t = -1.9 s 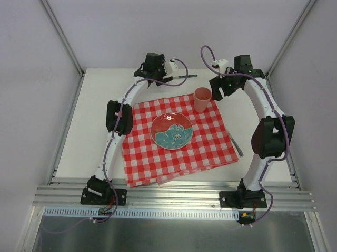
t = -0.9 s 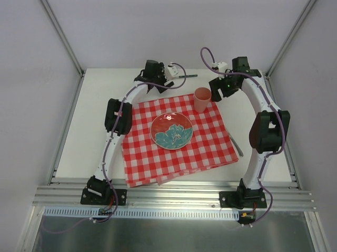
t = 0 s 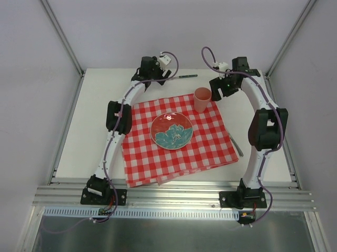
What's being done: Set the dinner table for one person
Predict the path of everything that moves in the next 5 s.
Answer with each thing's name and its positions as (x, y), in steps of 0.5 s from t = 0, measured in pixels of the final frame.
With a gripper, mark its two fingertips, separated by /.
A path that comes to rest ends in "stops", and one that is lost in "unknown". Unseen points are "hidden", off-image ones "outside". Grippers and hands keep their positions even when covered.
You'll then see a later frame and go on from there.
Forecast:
pink cup: (202, 99) (202, 99) (201, 99) (201, 99) (202, 99) (202, 99) (202, 99) (201, 99) (199, 100) (193, 105) (188, 108)
green-handled fork: (181, 77) (181, 77) (181, 77) (181, 77) (181, 77) (181, 77) (181, 77) (181, 77) (181, 77) (176, 78) (167, 79)
robot's left gripper: (158, 68)/(167, 77) (157, 66)/(166, 77) (158, 67)/(165, 79) (156, 70)/(164, 82) (151, 52)/(165, 64) (155, 71)/(168, 83) (157, 81)/(169, 93) (161, 84)/(172, 97) (161, 84)/(172, 96) (161, 84)/(173, 97) (154, 76)/(167, 89)
robot's right gripper: (212, 100)/(223, 94) (212, 99)/(223, 93) (211, 98)/(222, 93) (211, 86)/(223, 82) (201, 81)/(211, 86) (194, 76)/(201, 84) (191, 68)/(197, 78) (195, 63)/(203, 71) (194, 63)/(202, 72) (186, 64)/(193, 73) (179, 67)/(184, 77)

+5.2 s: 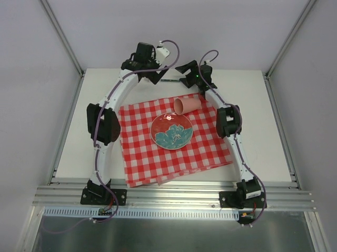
green-handled fork: (163, 80) (161, 81) (160, 83) (159, 84) (159, 85) (158, 86) (158, 86) (158, 86) (158, 86) (158, 86) hidden
robot's left gripper: (145, 66)/(158, 78) (143, 70)/(154, 82) (148, 65)/(160, 75) (154, 67)/(165, 78) (144, 70)/(157, 82) (142, 61)/(155, 72) (148, 74)/(158, 87) (151, 72)/(160, 85) (158, 64)/(166, 78) (158, 77)/(166, 91) (142, 88)/(153, 99)
robot's right gripper: (176, 69)/(180, 80) (177, 75)/(182, 86) (195, 73)/(203, 82) (197, 76)/(205, 85) (197, 75)/(205, 84) (198, 75)/(206, 84) (200, 77)/(207, 86) (199, 78)/(207, 87) (201, 79)/(208, 89) stops

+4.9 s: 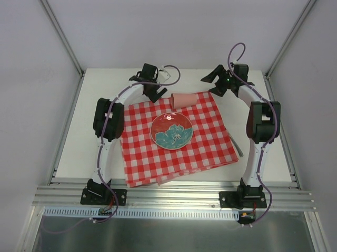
green-handled fork: hidden (152, 85) (152, 85) (152, 85) (152, 85) (153, 85) hidden hidden (154, 83) (156, 84) (148, 79)
robot's left gripper: (144, 87)/(155, 99) (147, 75)/(162, 81) (155, 95)/(169, 92) (152, 96)/(163, 93) (152, 94)/(161, 91) (155, 94)/(162, 93) (160, 99)/(165, 100) (153, 98)/(157, 99) (144, 93)/(154, 95) (153, 96)/(154, 96) (145, 91)/(146, 91)
robot's right gripper: (202, 80)/(209, 90) (202, 80)/(209, 90) (203, 82)/(210, 92) (205, 84)/(213, 95) (205, 89)/(213, 99) (212, 88)/(219, 100) (224, 85)/(227, 98) (227, 86)/(230, 99) (225, 86)/(228, 100) (222, 86)/(225, 100) (221, 88)/(228, 98)

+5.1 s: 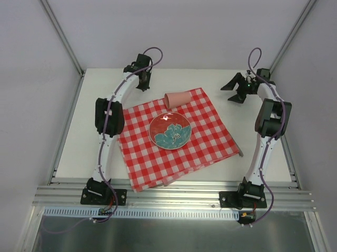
pink cup: (177, 100) (177, 100) (177, 100) (177, 100) (177, 100) (177, 100) (178, 100) (179, 100) (180, 100) (182, 99) (187, 96)
green-handled fork: (147, 78) (138, 87) (140, 137) (141, 141) (141, 141) (141, 141) (141, 141) (141, 140) (141, 140) (142, 138) (141, 128)
red checkered placemat: (174, 139) (174, 139) (174, 139) (174, 139) (174, 139) (174, 139) (174, 139) (175, 139) (175, 139) (175, 137) (172, 131)
red and teal plate: (170, 131) (170, 131) (170, 131) (170, 131) (170, 131) (170, 131) (170, 131) (170, 131) (171, 131) (171, 130) (170, 124)
robot's left gripper: (144, 89)/(144, 89) (133, 103)/(134, 103) (136, 142)/(137, 142) (132, 148)/(148, 145) (130, 124)/(145, 121) (129, 112)/(143, 109) (129, 109)/(142, 105) (129, 97)/(142, 94) (127, 114)/(141, 110) (133, 123)/(146, 116) (136, 110)/(148, 104)
robot's right gripper: (221, 90)/(228, 99) (213, 97)/(222, 104) (211, 96)/(219, 104) (203, 93)/(211, 100) (200, 93)/(208, 100) (193, 100)/(202, 107) (191, 100)/(199, 108) (193, 101)/(201, 109) (194, 100)/(203, 109) (195, 101)/(204, 110) (197, 101)/(207, 109)

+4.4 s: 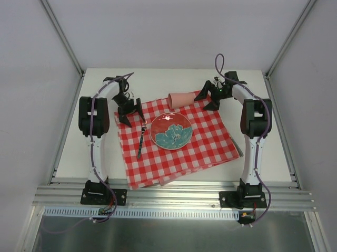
pink cup: (181, 100) (186, 97) (190, 93) (190, 93) (190, 93) (190, 93) (190, 93) (189, 93) (187, 94) (184, 95) (181, 96)
green-handled fork: (142, 140) (141, 130) (141, 120) stops
red checkered placemat: (175, 139) (173, 132) (171, 126) stops
red and teal plate: (171, 131) (170, 125) (170, 119) stops
robot's left gripper: (132, 126)/(145, 120) (136, 113)/(147, 107) (137, 104)/(149, 98) (130, 95)/(144, 92) (123, 108)/(137, 105) (125, 122)/(139, 118) (120, 119)/(134, 118) (114, 125)/(129, 127) (114, 126)/(130, 130) (113, 127)/(129, 131) (125, 112)/(140, 117)
robot's right gripper: (195, 101)/(203, 109) (196, 101)/(206, 110) (202, 98)/(213, 104) (197, 92)/(211, 85) (168, 107)/(174, 92) (185, 101)/(193, 87) (196, 106)/(204, 94) (196, 104)/(203, 91) (192, 96)/(197, 82) (186, 105)/(189, 96) (195, 105)/(203, 99)

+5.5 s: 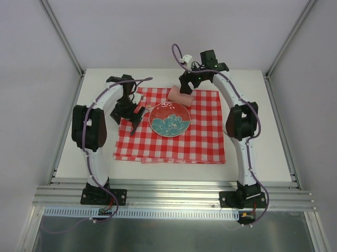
pink cup: (181, 96) (180, 97) (184, 98) (196, 99) (199, 96) (197, 92) (192, 85) (186, 90) (186, 87) (184, 84) (181, 86)
robot's left gripper: (120, 124)/(135, 130) (117, 124)/(132, 130) (119, 119)/(135, 125) (121, 118)/(137, 124) (125, 116)/(141, 123) (146, 69)/(160, 78) (169, 78)/(177, 84) (175, 83)/(175, 83) (173, 83)/(175, 85) (174, 86)/(176, 88) (167, 83)/(167, 84)
robot's right gripper: (180, 93)/(188, 82) (176, 102)/(183, 92) (176, 103)/(181, 95) (185, 102)/(193, 96) (194, 95)/(204, 91) (191, 96)/(201, 92) (186, 84)/(195, 80) (179, 92)/(189, 88) (178, 90)/(187, 87) (176, 86)/(185, 82) (175, 89)/(183, 85)

